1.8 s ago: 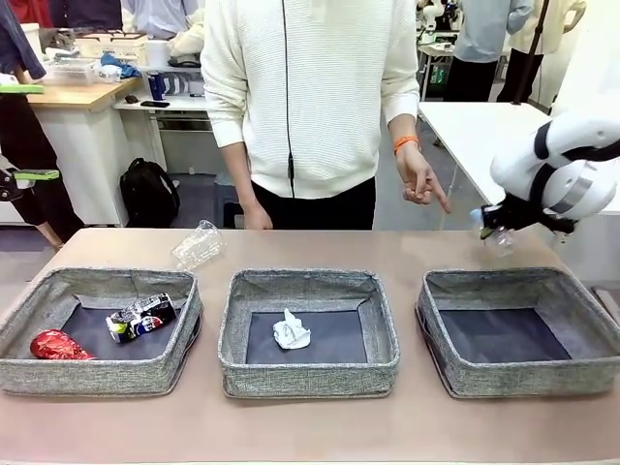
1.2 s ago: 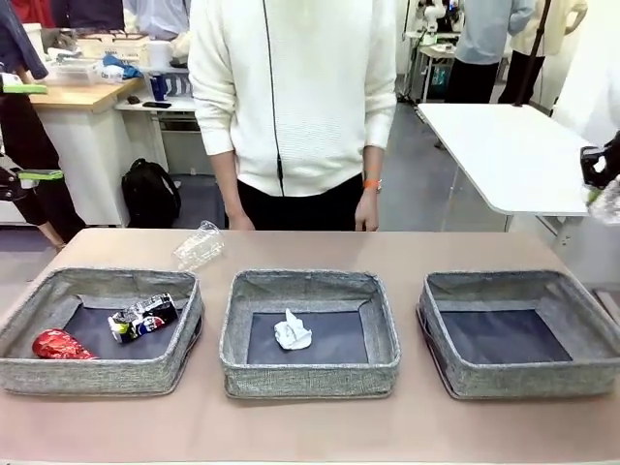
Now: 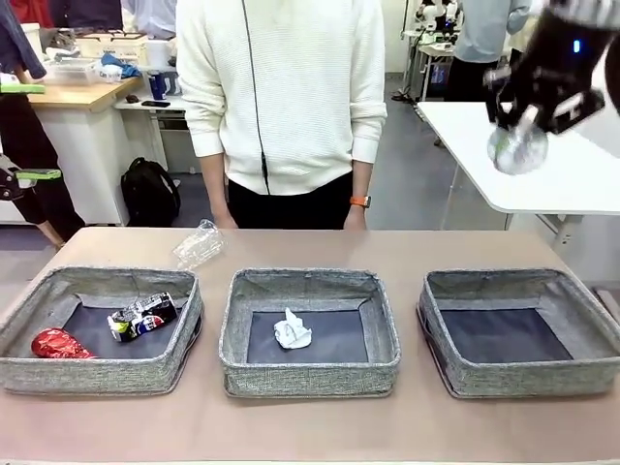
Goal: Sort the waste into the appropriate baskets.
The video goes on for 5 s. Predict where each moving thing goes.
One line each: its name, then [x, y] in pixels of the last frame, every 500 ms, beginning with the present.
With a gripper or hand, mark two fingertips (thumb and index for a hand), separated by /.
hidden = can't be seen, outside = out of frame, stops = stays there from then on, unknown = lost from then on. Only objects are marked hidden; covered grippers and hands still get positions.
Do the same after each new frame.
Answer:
clear water bottle with blue cap: [516, 148] [388, 78] [303, 90] [307, 86] [306, 86] [307, 86] [322, 93] [360, 109] [397, 126] [461, 183] [516, 288]
hand on the left: [235, 233]/[229, 246] [249, 233]/[242, 246] [264, 232]/[258, 245] [275, 228]/[265, 239] [272, 233]/[265, 245] stops
hand on the right: [346, 234]/[353, 247] [358, 232]/[364, 245] [363, 233]/[369, 246] [368, 233]/[374, 246] [367, 233]/[372, 246] [367, 213]/[367, 227] [375, 198]/[377, 214] [393, 200]/[413, 217] [411, 202]/[449, 219] [424, 203]/[473, 222] [426, 204]/[475, 222]
robot's right gripper: [511, 150]/[496, 147] [387, 88]/[372, 84] [316, 102]/[300, 99] [317, 98]/[301, 95] [317, 98]/[301, 94] [317, 98]/[301, 94] [317, 98]/[301, 94] [317, 98]/[301, 94] [330, 101]/[314, 98] [477, 206]/[463, 204] [513, 289]/[500, 285]

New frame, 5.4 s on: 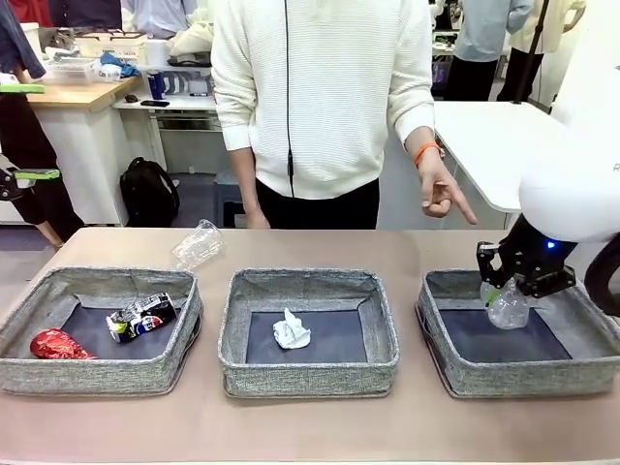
clear water bottle with blue cap: [504, 301] [491, 317] [478, 332] stops
hand on the left: [268, 233]/[261, 246] [267, 233]/[260, 246] [267, 233]/[259, 246] [259, 233]/[252, 246] [250, 233]/[243, 246] [243, 233]/[236, 246] [246, 233]/[239, 246] [260, 233]/[253, 246] [273, 229]/[264, 238] [265, 212]/[244, 223] [255, 196]/[223, 211]
hand on the right: [426, 205]/[475, 223] [425, 207]/[474, 225] [425, 208]/[474, 226] [401, 216]/[437, 233] [371, 226]/[391, 241] [348, 234]/[355, 247] [351, 234]/[358, 247] [362, 234]/[368, 246] [368, 233]/[373, 246] stops
robot's right gripper: [503, 305]/[491, 300] [526, 308]/[474, 289] [521, 305]/[473, 286] [499, 287]/[451, 256] [468, 201]/[455, 133] [488, 207]/[492, 133] [479, 200]/[482, 123] stops

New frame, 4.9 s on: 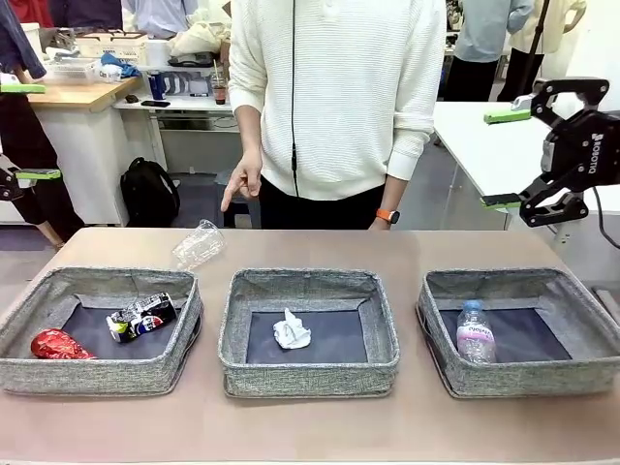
robot's left gripper: [39, 91]/[56, 170] [45, 98]/[59, 174] [159, 176]/[139, 205] [181, 215]/[157, 199] [182, 221]/[158, 201] [189, 233]/[170, 211] [201, 240]/[184, 221] [205, 254]/[188, 239] [209, 258]/[191, 245] [206, 257]/[196, 250] [204, 254]/[197, 249]

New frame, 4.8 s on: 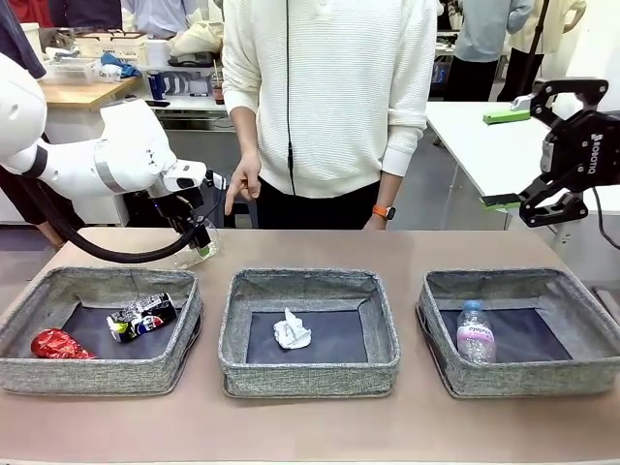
clear plastic cup: [195, 245] [194, 243] [179, 210] [183, 196] [192, 187] [201, 178] [277, 116] [323, 86] stops
hand on the left: [256, 198]/[227, 214] [255, 197]/[226, 213] [252, 200]/[245, 215] [246, 210]/[242, 224] [238, 222]/[233, 235] [231, 233]/[224, 246] [239, 234]/[232, 247] [260, 233]/[252, 246] stops
hand on the right: [363, 232]/[368, 245] [361, 232]/[367, 245] [355, 232]/[361, 245] [349, 232]/[355, 245] [344, 232]/[350, 245] [338, 232]/[345, 245] [349, 233]/[356, 246] [361, 233]/[368, 246] [364, 233]/[370, 246] [370, 229]/[379, 243] [383, 217]/[399, 234]
robot's left gripper: [204, 255]/[198, 250] [204, 255]/[197, 250] [193, 225]/[182, 223] [203, 199]/[184, 203] [201, 201]/[183, 206] [220, 189]/[198, 193] [299, 131]/[273, 137] [342, 106]/[317, 113] stops

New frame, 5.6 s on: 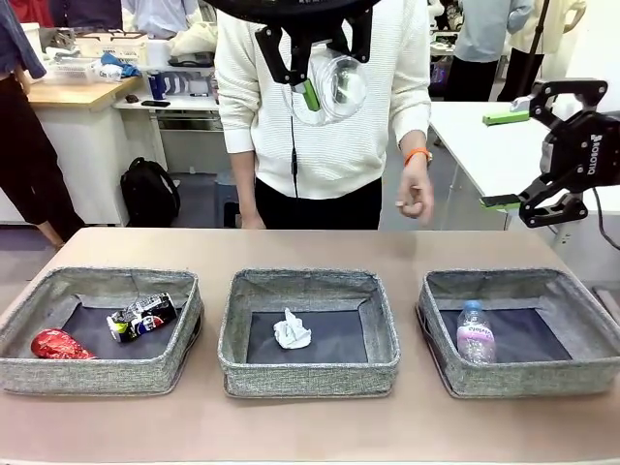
clear plastic cup: [326, 87] [326, 87] [326, 87] [338, 103] [405, 177] [487, 263] [505, 279] [523, 294] [543, 311] [564, 328] [567, 335]
hand on the right: [398, 203]/[422, 223] [420, 212]/[458, 234] [428, 216]/[471, 238] [428, 216]/[471, 238] [429, 217]/[472, 239] [429, 218]/[473, 239] [431, 220]/[473, 240] [432, 222]/[474, 241] [428, 218]/[460, 236] [425, 215]/[447, 231] [407, 217]/[423, 232]
robot's left gripper: [344, 107]/[319, 114] [344, 107]/[319, 114] [344, 107]/[319, 114] [348, 110]/[323, 118] [407, 181]/[379, 191] [510, 272]/[482, 280] [536, 296]/[510, 300] [543, 292]/[504, 297] [548, 282]/[498, 290] [548, 267]/[486, 280] [482, 190]/[425, 215]
robot's right gripper: [482, 201]/[484, 124] [482, 201]/[484, 124] [482, 201]/[484, 124] [482, 201]/[484, 124] outside outside outside outside outside outside outside

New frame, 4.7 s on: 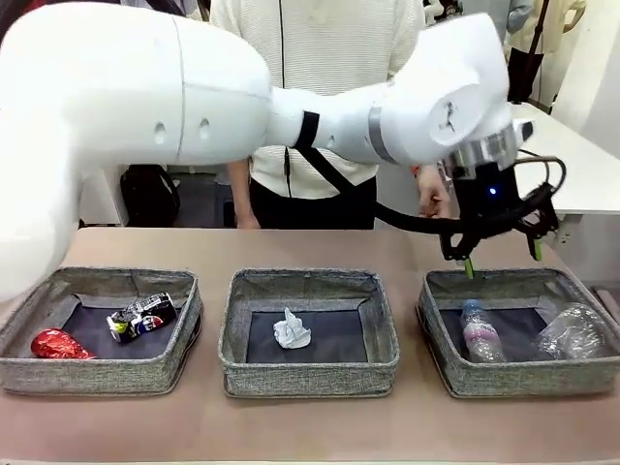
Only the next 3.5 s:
clear plastic cup: [572, 335] [563, 334] [555, 333] [546, 332] stops
hand on the left: [259, 234]/[252, 247] [248, 234]/[241, 246] [237, 233]/[230, 246] [226, 232]/[219, 245] [239, 233]/[232, 246] [252, 233]/[245, 246] [254, 234]/[248, 246] [257, 234]/[250, 247]
hand on the right: [423, 213]/[442, 229] [397, 220]/[411, 234] [370, 226]/[380, 240] [343, 232]/[350, 245] [350, 233]/[357, 246] [362, 234]/[368, 246] [366, 234]/[372, 247] [368, 234]/[374, 247]
robot's left gripper: [538, 258]/[476, 274] [415, 126]/[362, 160] [237, 86]/[201, 139] [54, 58]/[78, 138] [65, 144]/[84, 219] [31, 130]/[61, 209] [36, 134]/[65, 212] [36, 134]/[65, 212]
robot's right gripper: outside outside [489, 160]/[488, 86] [417, 161]/[416, 95] [518, 145]/[528, 71] [481, 149]/[488, 78] stops

